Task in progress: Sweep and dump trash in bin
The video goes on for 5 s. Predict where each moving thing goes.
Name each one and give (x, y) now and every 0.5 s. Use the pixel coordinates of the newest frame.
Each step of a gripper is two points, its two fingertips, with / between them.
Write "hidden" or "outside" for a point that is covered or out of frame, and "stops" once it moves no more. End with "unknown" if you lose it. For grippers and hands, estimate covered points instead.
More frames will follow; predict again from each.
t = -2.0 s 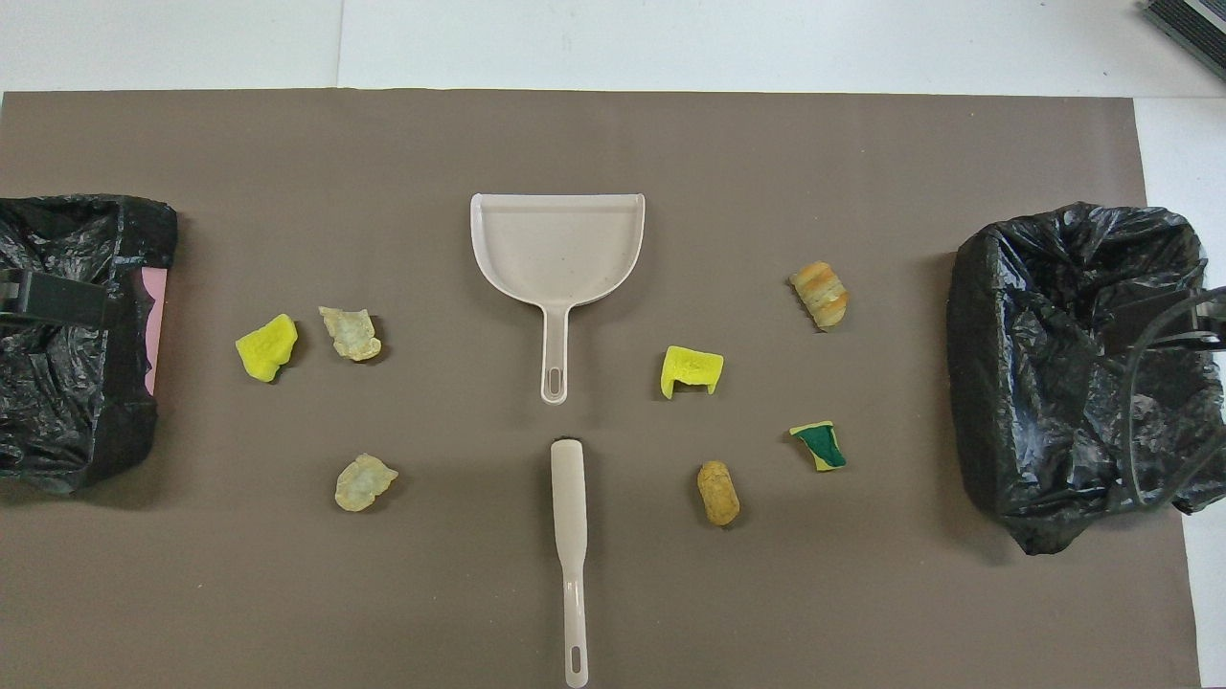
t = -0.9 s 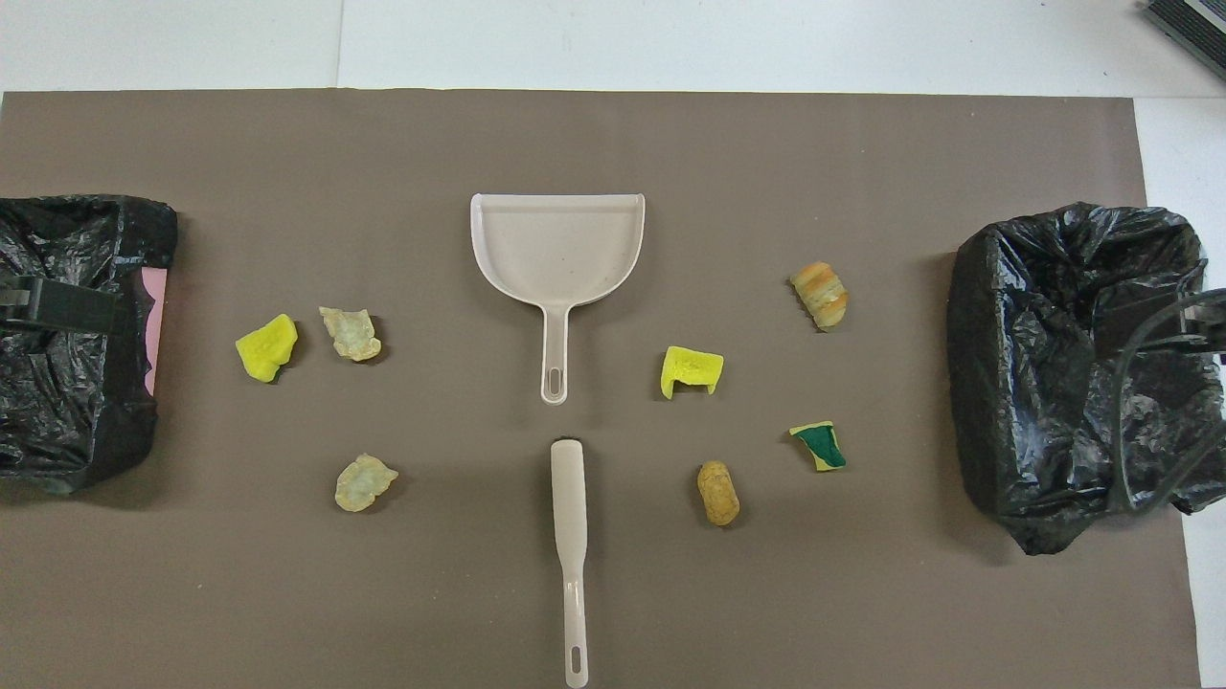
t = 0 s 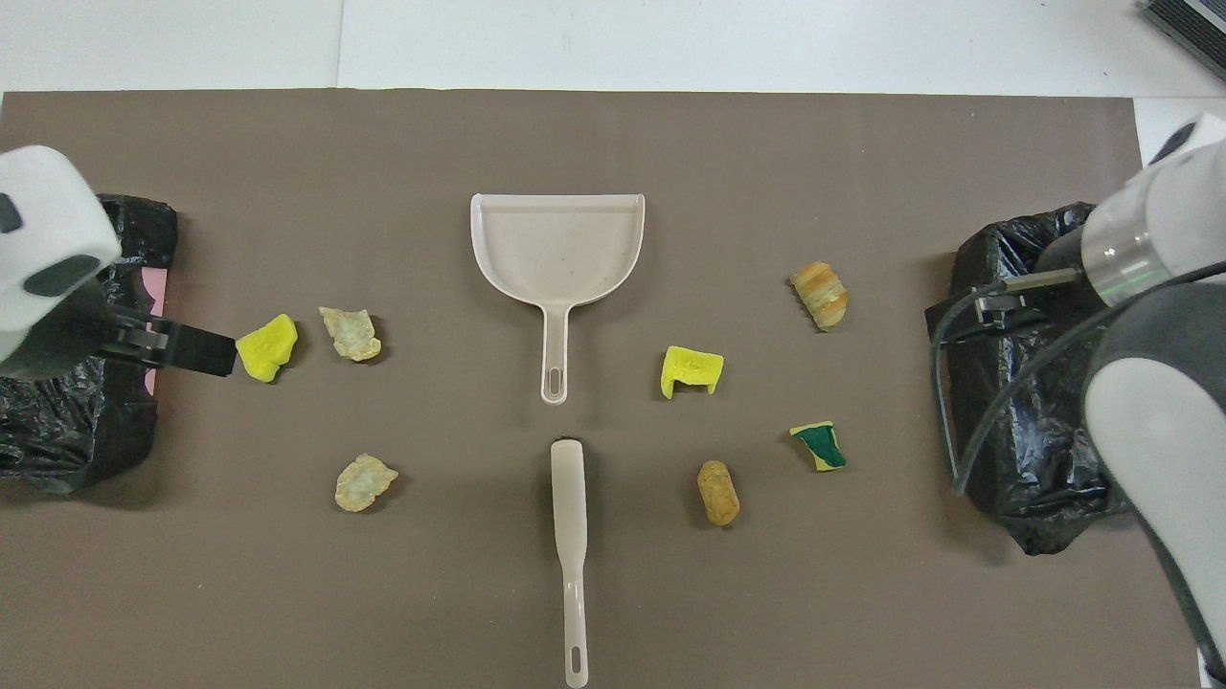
beige dustpan: (557, 264) (557, 264) (557, 264) (557, 264) (564, 263) (586, 259) (620, 247) (636, 235) (591, 318) (587, 382) (588, 396)
beige hand brush: (571, 555) (571, 555) (571, 555) (571, 555) (571, 555) (565, 556) (526, 558) (394, 552) (356, 576) (370, 538) (363, 474)
robot's left gripper: (234, 364)/(126, 342) (435, 485)/(341, 469) (550, 574)/(465, 558) (601, 638)/(527, 619) (608, 632)/(538, 616) (583, 620)/(561, 616) (534, 589)/(511, 588) (411, 606)/(386, 613) (401, 622)/(380, 639) (432, 573)/(416, 592) (432, 487)/(419, 506)
robot's right gripper: (1029, 323)/(930, 334) (881, 303)/(792, 309) (733, 323)/(652, 319) (624, 342)/(552, 331) (592, 358)/(529, 349) (583, 352)/(558, 349) (636, 321)/(610, 320) (688, 314)/(661, 319) (674, 369)/(654, 387) (697, 400)/(689, 425) (695, 405)/(690, 429)

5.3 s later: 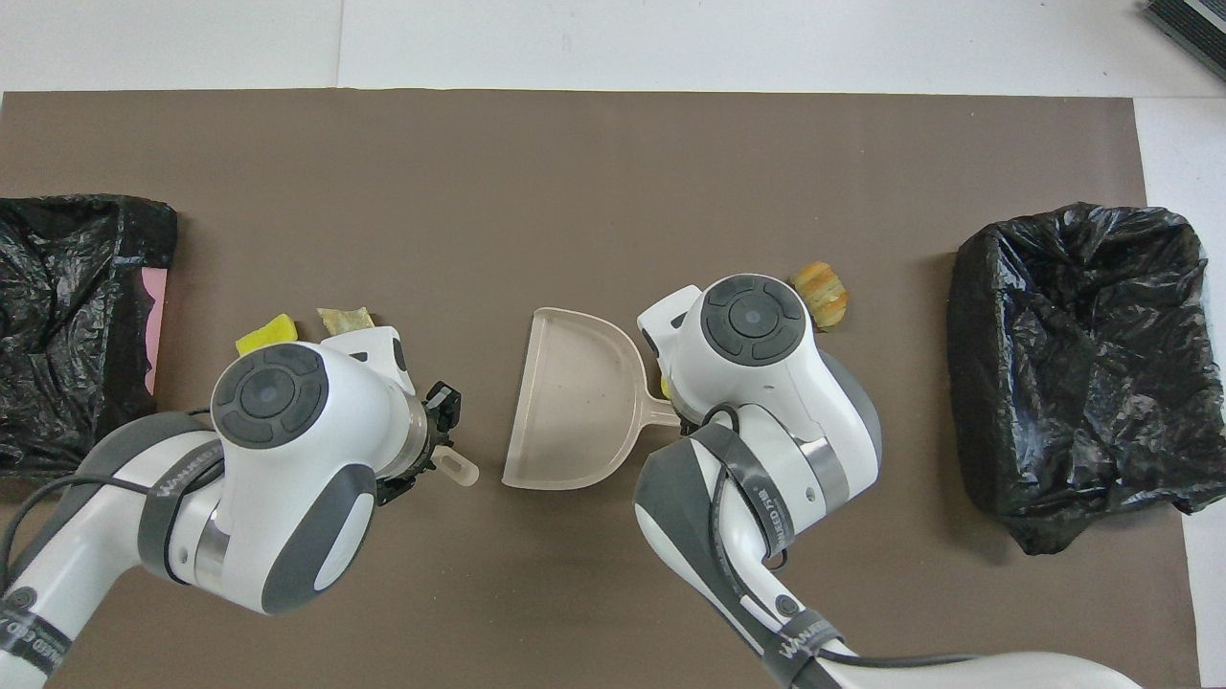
beige dustpan: (588, 400) (609, 394) (613, 394) (611, 394) (609, 396) (607, 396) (605, 396) (605, 395) (602, 397) (598, 406) (593, 413)
beige hand brush: (356, 436) (317, 368) (201, 343) (213, 367) (310, 368) (414, 386) (504, 417) (504, 430) (400, 427) (323, 435) (340, 455)
yellow sponge chunk: (266, 346) hidden (266, 346) (266, 346) (352, 343) (451, 355) (555, 380) (605, 380) (602, 383) (598, 393) (593, 399)
pale angular pastry piece: (351, 333) (351, 333) (351, 333) (351, 333) (400, 333) (469, 337) (548, 346) (585, 353) (579, 358) (575, 366) (570, 372)
pale rounded pastry piece: hidden (372, 389) (372, 389) (372, 389) (380, 395) (382, 397) (377, 392) (377, 392) (378, 393) (379, 394) (410, 396)
robot's left gripper: (442, 436)/(428, 455) (379, 416)/(359, 431) (211, 399)/(186, 405) (228, 422)/(204, 426) (312, 420)/(289, 420) (416, 443)/(395, 442) (520, 493)/(500, 490) (520, 499)/(498, 496) (407, 489)/(383, 491) (329, 500)/(306, 505) (340, 520)/(317, 523)
robot's right gripper: (696, 405)/(691, 430) (715, 392)/(711, 417) (720, 388)/(718, 413) (718, 389)/(716, 414) (717, 390)/(715, 415) (715, 391)/(712, 417) (712, 391)/(710, 416) (712, 390)/(710, 415) (710, 394)/(707, 419) (706, 401)/(705, 427) (700, 407)/(699, 432)

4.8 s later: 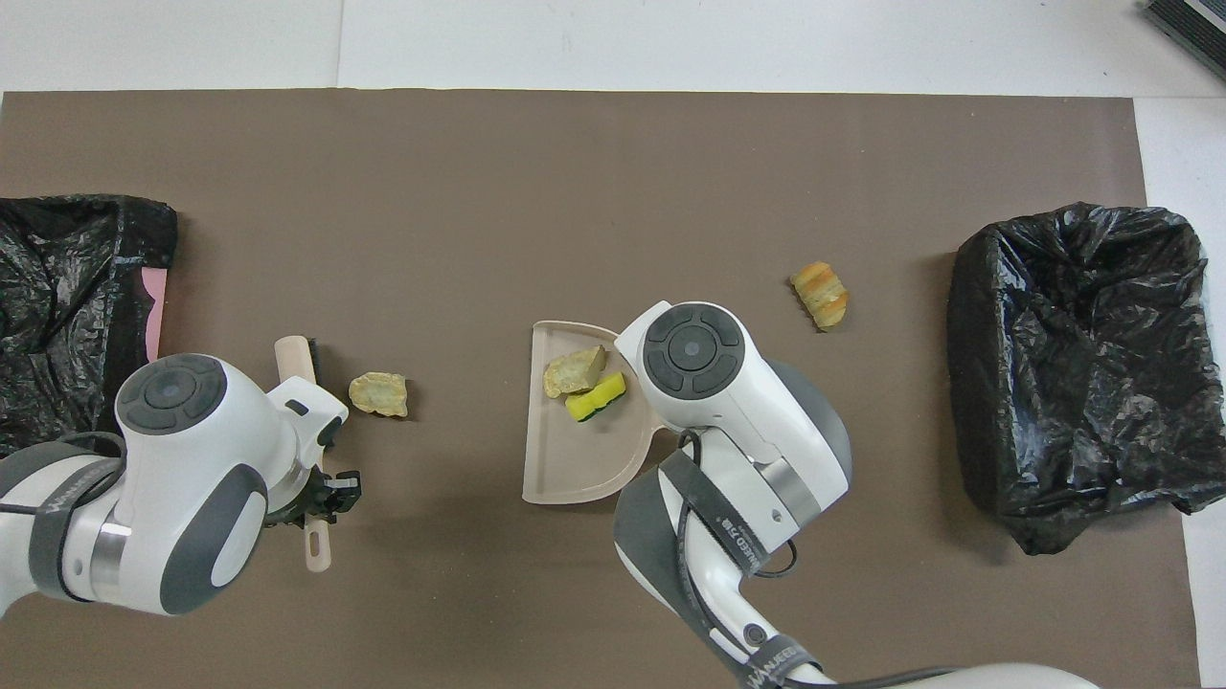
beige dustpan: (596, 411) (588, 415) (589, 412) (604, 397) (655, 362) (727, 331) (890, 331) (1060, 341) (1179, 372) (1222, 361) (1224, 357)
beige hand brush: (306, 448) (396, 466) (462, 491) (495, 509) (494, 532) (529, 594) (536, 624) (530, 631) stops
yellow sponge chunk: (596, 398) (588, 401) (602, 408) (630, 400) (684, 361) (757, 329) (919, 324) (1091, 330) (1201, 364) (1222, 360) (1163, 376)
pale angular pastry piece: (573, 371) (567, 374) (582, 377) (610, 365) (660, 327) (729, 294) (886, 291) (1051, 298) (1172, 328) (1139, 322) (1080, 308)
pale rounded pastry piece: (379, 394) (460, 399) (527, 415) (582, 416) (633, 381) (704, 352) (864, 352) (1028, 361) (1143, 387) (1132, 379) (1090, 359)
robot's left gripper: (326, 510)/(304, 515) (386, 529)/(364, 527) (487, 566)/(466, 561) (495, 575)/(473, 571) (499, 589)/(476, 591) (538, 680)/(515, 681) outside outside (579, 658)/(502, 658) (502, 506)/(415, 492) (382, 364)/(281, 347)
robot's right gripper: (705, 404)/(704, 429) (697, 410)/(695, 435) (696, 413)/(693, 438) (713, 395)/(710, 420) (764, 349)/(762, 376) (851, 316)/(851, 343) (1015, 301)/(1020, 329) (1205, 298)/(1212, 328) outside outside outside

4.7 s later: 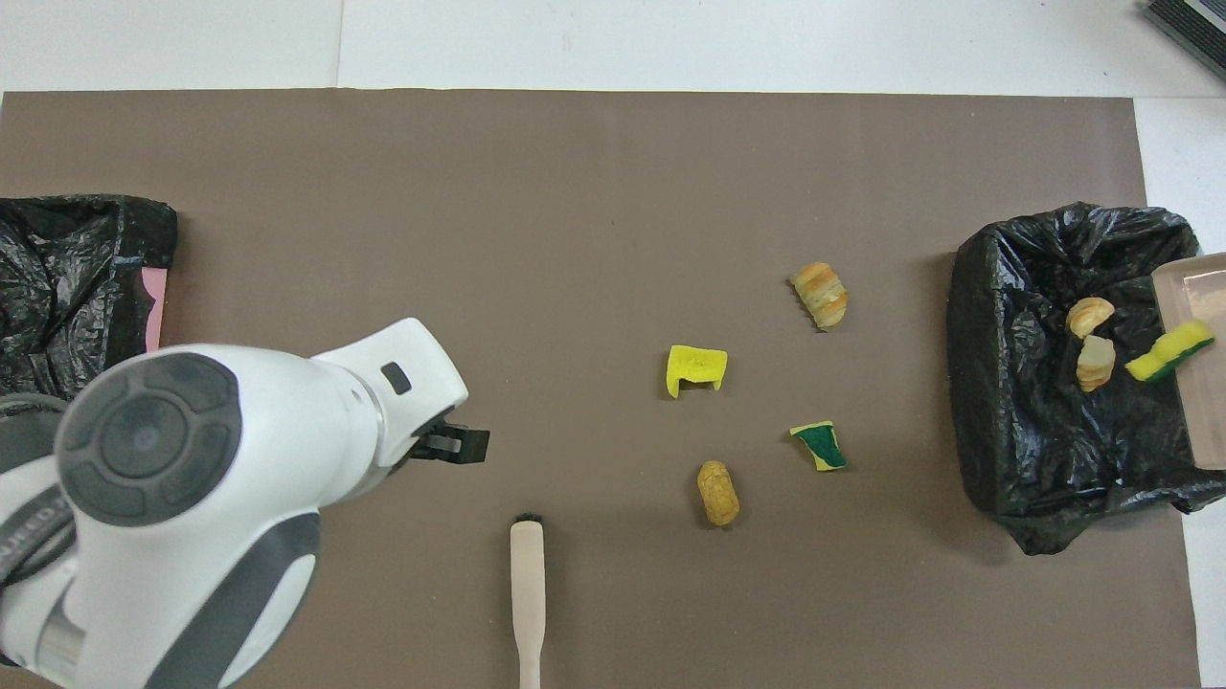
beige dustpan: (1224, 358) (1224, 356) (1132, 316) (974, 284) (813, 252) (698, 238) (601, 262) (563, 262) stops
yellow sponge chunk: (1169, 350) (1158, 399) stops
pale angular pastry piece: (1090, 316) (1071, 302) hidden hidden hidden (1063, 297) stops
robot's left gripper: (456, 431)/(363, 415) (285, 345)/(173, 324) (120, 351)/(2, 327) (99, 331)/outside (96, 334)/outside (96, 334)/outside (96, 335)/outside (96, 335)/outside (96, 335)/outside (106, 337)/outside (193, 308)/(80, 285)
robot's right gripper: outside outside outside (1085, 309)/(1074, 338) (904, 317)/(883, 334) (748, 323)/(722, 329) (617, 345)/(591, 345) (581, 336)/(537, 334) (602, 342)/(527, 338) (594, 441)/(515, 439) (561, 578)/(483, 577)

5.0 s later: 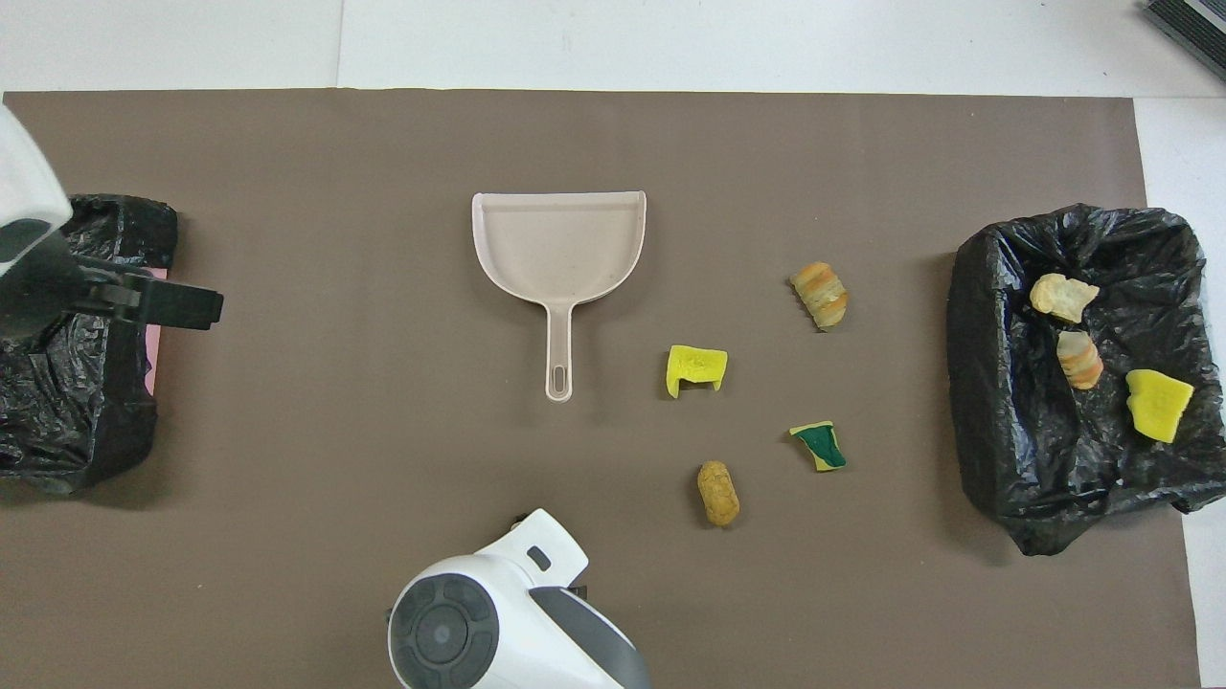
beige dustpan: (559, 262) (559, 262) (559, 262) (559, 262) (562, 262) (568, 262) (540, 278) (518, 305) (517, 362) (526, 377) (521, 389)
beige hand brush: (529, 632) (529, 632) (529, 632) (536, 626) (608, 569) (710, 490) (831, 400) (912, 330) (849, 339) (752, 371) (658, 404)
notched yellow sponge piece: (695, 367) (695, 367) (695, 367) (695, 367) (695, 367) (695, 367) (695, 367) (695, 367) (695, 368) (677, 380) (604, 428)
golden striped croissant piece: (820, 295) (820, 295) (820, 295) (820, 295) (820, 295) (820, 295) (820, 295) (816, 295) (792, 300) (701, 329) (613, 368)
robot's left gripper: (212, 304)/(100, 279) (412, 277)/(316, 256) (564, 285)/(484, 272) (591, 331)/(520, 324) (587, 343)/(528, 338) (569, 341)/(545, 339) (499, 339)/(475, 329) (428, 356)/(414, 334) (416, 398)/(410, 374) (418, 411)/(414, 386) (414, 422)/(410, 398)
robot's right gripper: (560, 590)/(483, 589) (567, 687)/(499, 687) outside (545, 687)/(525, 686) (601, 622)/(581, 616) (710, 543)/(689, 534) (855, 456)/(832, 452) (944, 362)/(922, 366) (871, 365)/(853, 372) (782, 399)/(764, 405) (676, 443)/(657, 447)

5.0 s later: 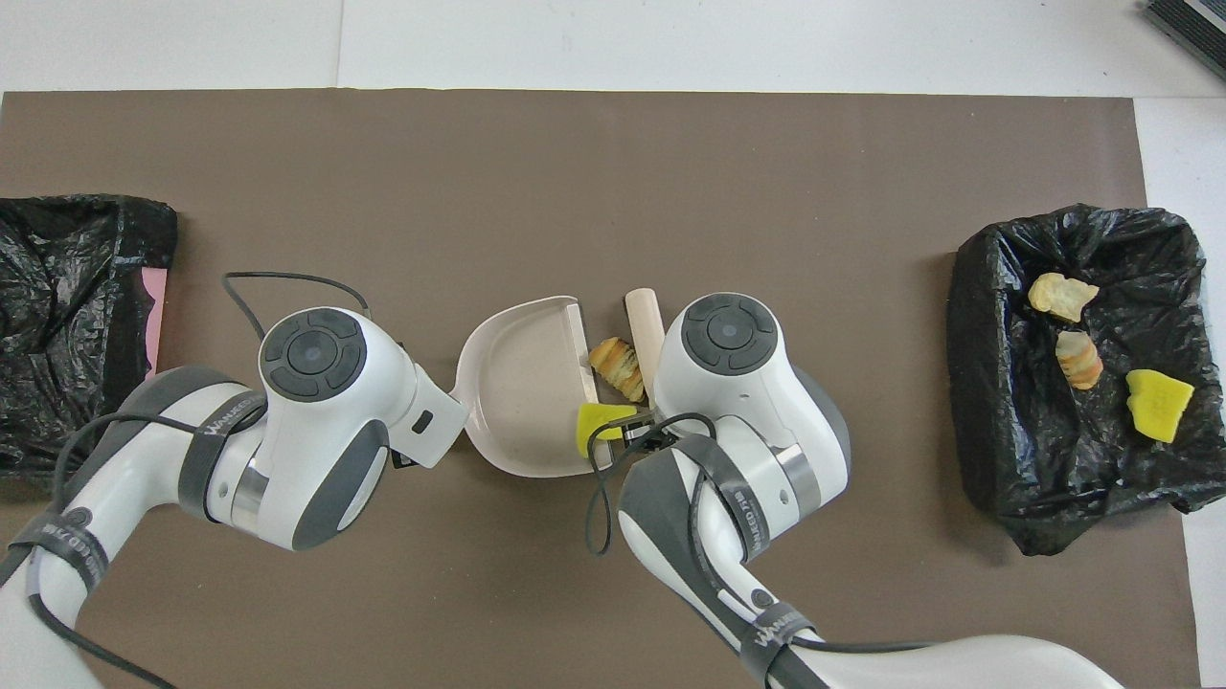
beige dustpan: (521, 389) (517, 393) (521, 403) (519, 418) (520, 430) (522, 437) (521, 438) (520, 438) (518, 435) (509, 427) (505, 423)
beige hand brush: (663, 404) (594, 407) (694, 402) (809, 475) (862, 526) (814, 548) (711, 538) (598, 510) (568, 500) (629, 486) (662, 455)
notched yellow sponge piece: (605, 427) (579, 445) (582, 455) (576, 473) (575, 487) (576, 494) (575, 496) (535, 495) (527, 489) stops
golden striped croissant piece: (617, 367) (556, 372) (561, 380) (560, 398) (560, 409) (560, 415) (559, 417) (526, 412) (501, 413) (487, 411) (482, 409)
brown oval nugget: hidden hidden hidden (716, 494) (716, 494) (716, 494) (677, 479) (573, 453) (540, 438) (536, 427) (532, 423)
green and yellow sponge piece: hidden (820, 446) hidden (820, 446) (820, 446) (783, 448) (700, 430) (602, 385) (553, 381) (619, 369) (620, 354)
robot's left gripper: (414, 422)/(410, 397) (413, 424)/(409, 399) (410, 422)/(409, 397) (400, 430)/(401, 405) (407, 442)/(407, 417) (404, 450)/(405, 425) (403, 451)/(404, 426) (402, 451)/(403, 426) (402, 452)/(401, 428) (391, 448)/(390, 423) (386, 446)/(384, 421)
robot's right gripper: (684, 440)/(665, 445) (608, 451)/(588, 454) (702, 447)/(680, 447) (832, 526)/(809, 522) (891, 583)/(869, 577) (823, 601)/(803, 597) (722, 597)/(702, 592) (606, 533)/(586, 529) (562, 562)/(540, 563) (647, 543)/(624, 544) (656, 532)/(634, 534)

